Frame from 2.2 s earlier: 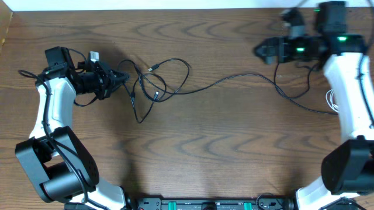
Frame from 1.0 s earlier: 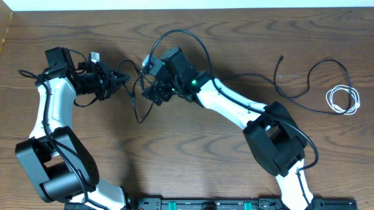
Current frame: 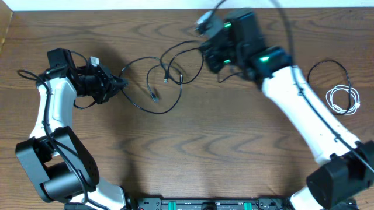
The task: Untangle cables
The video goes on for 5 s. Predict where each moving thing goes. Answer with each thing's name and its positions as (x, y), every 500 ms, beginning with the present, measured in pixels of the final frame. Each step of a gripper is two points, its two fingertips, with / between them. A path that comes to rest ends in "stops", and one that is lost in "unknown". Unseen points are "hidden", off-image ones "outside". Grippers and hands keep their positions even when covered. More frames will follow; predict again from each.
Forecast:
short black cable: (161, 82) (158, 90) (155, 95) (155, 98) (155, 99) (155, 99) (155, 99) (156, 99) (159, 98) (166, 97) (173, 96)
long black cable: (260, 78) (282, 76) (297, 78) (300, 83) (304, 83) (307, 83) (310, 84) (313, 86) (318, 88) stops
coiled white cable: (342, 100) (346, 99) (351, 99) (357, 97) (360, 96) (361, 96) (361, 96) (364, 95) stops
robot's left gripper: (125, 82)/(126, 81) (110, 87)/(111, 86) (102, 90)/(102, 89) (102, 90)/(102, 90) (102, 91)/(102, 90) (102, 91)/(102, 90) (102, 91)/(102, 90) (102, 91)/(103, 90) (110, 88)/(110, 87) (125, 80)/(126, 79) (154, 81)/(155, 80)
robot's right gripper: (202, 48)/(202, 48) (283, 43)/(283, 43) (338, 56)/(338, 56) (335, 74)/(340, 78) (321, 53)/(341, 65) (274, 55)/(279, 56) (258, 73)/(258, 73) (303, 92)/(303, 92) (312, 96)/(312, 96) (296, 55)/(303, 58) (250, 73)/(257, 74)

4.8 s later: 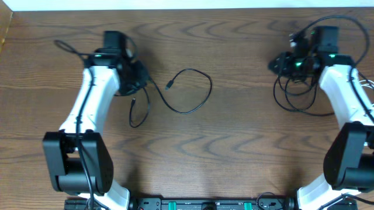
short black cable: (171, 96) (177, 96) (179, 97) (177, 95) (176, 92) (173, 88) (188, 70) (208, 47) (258, 40) (291, 56) (325, 73)
robot's left gripper: (144, 83)/(144, 82) (169, 78)/(170, 78) (182, 83)/(183, 82) (179, 80)/(191, 78) (159, 66)/(176, 61) (132, 77)/(144, 71) (126, 83)/(150, 72) stops
robot's right gripper: (269, 65)/(276, 67) (223, 80)/(230, 81) (195, 90)/(202, 92) (192, 97)/(197, 98) (191, 96)/(197, 96) (180, 84)/(189, 83) (188, 80)/(188, 80) (203, 48)/(203, 48) (275, 31)/(275, 31) (335, 55)/(335, 55) (357, 66)/(358, 68)

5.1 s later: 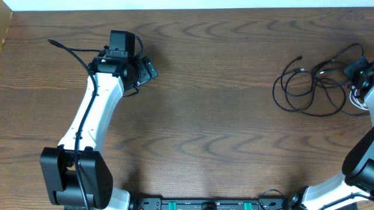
short black cable: (331, 76) (332, 79) (332, 82) (334, 83) (334, 83) (334, 83) (334, 83) (334, 83) (334, 83) (335, 85) (336, 86)
robot's right gripper: (352, 64)/(361, 74) (354, 70)/outside (324, 68)/(346, 81) (316, 87)/(339, 100) (317, 87)/(339, 100) (317, 87)/(339, 100) (317, 87)/(339, 100) (317, 87)/(339, 100) (317, 87)/(339, 100) (302, 117)/(326, 130) (293, 134)/(318, 145)

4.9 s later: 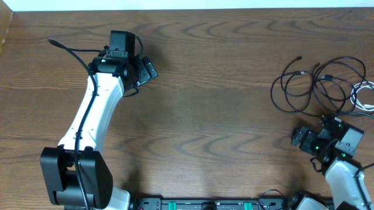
robot's right gripper: (293, 134)/(318, 145) (293, 135)/(318, 146) (292, 138)/(317, 148) (302, 138)/(331, 149) (309, 99)/(347, 101) (286, 110)/(321, 108) (277, 119)/(311, 114) (281, 118)/(316, 115) (289, 115)/(324, 117) stops

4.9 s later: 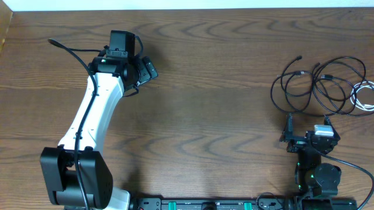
robot's left gripper: (126, 84)/(151, 71) (126, 84)/(151, 71) (121, 85)/(147, 73) (117, 88)/(143, 80) (111, 120)/(136, 112) (112, 135)/(137, 126) (111, 141)/(136, 132) (107, 123)/(136, 120) (104, 119)/(136, 119) stops

